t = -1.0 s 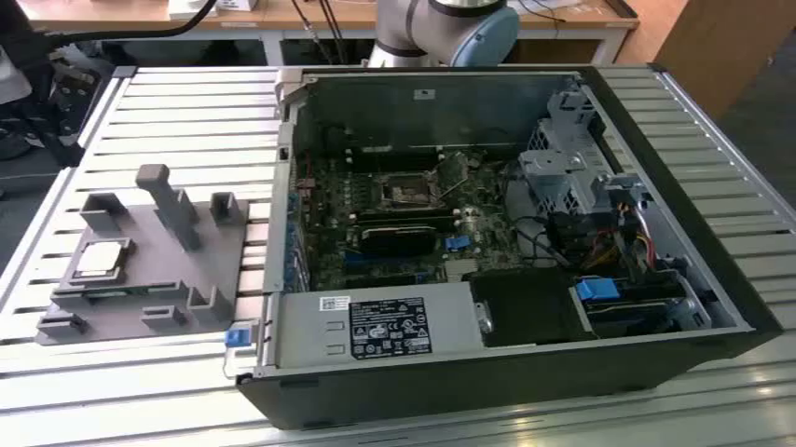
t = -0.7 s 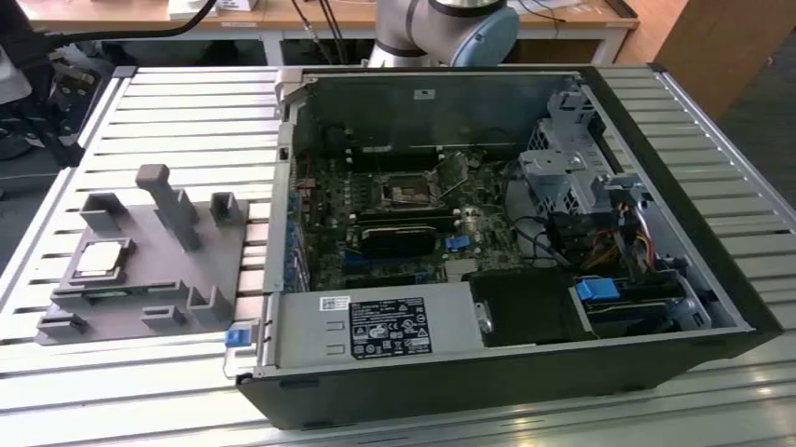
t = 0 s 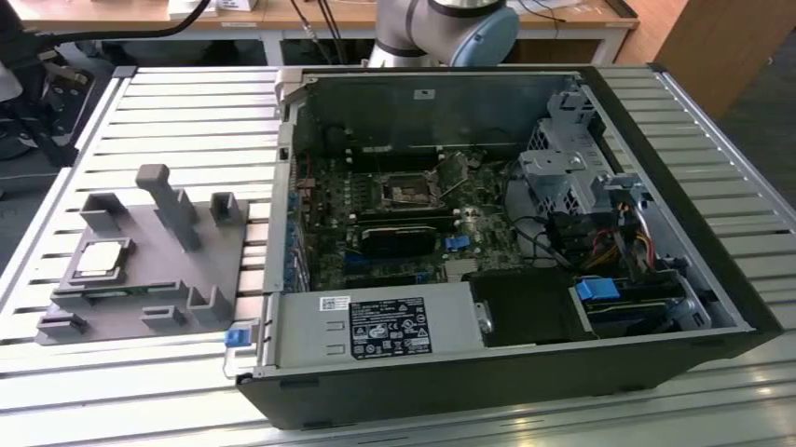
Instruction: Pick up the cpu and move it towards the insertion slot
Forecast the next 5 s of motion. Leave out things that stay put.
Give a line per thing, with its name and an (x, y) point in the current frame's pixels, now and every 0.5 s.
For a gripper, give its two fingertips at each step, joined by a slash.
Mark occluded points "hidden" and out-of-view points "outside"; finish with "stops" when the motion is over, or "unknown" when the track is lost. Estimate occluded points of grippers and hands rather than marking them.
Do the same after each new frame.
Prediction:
gripper: (66, 159)/(65, 159) (56, 160)/(55, 160) (46, 163)/(45, 163) (45, 166)/(44, 166) (45, 169)/(45, 170) (45, 172)/(44, 172) (43, 177)/(42, 178) (44, 185)/(43, 185) (59, 191)/(35, 192) (72, 197)/(27, 199) (83, 201)/(20, 205)

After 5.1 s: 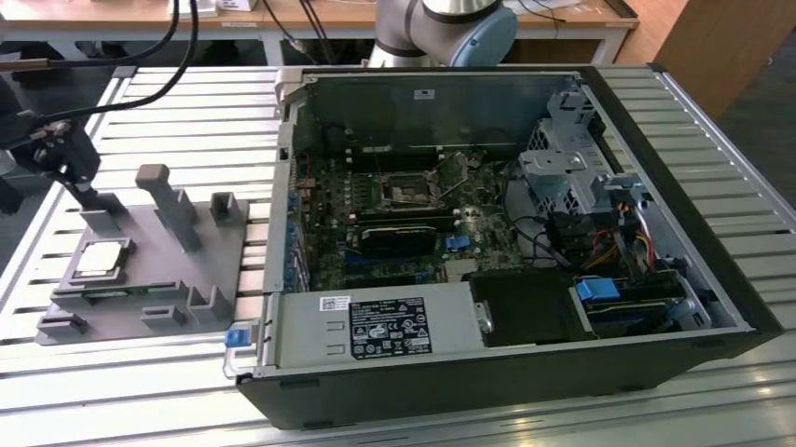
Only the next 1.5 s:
gripper: (84, 202)/(20, 206) (89, 207)/(22, 212) (92, 212)/(26, 216) (95, 216)/(29, 220)

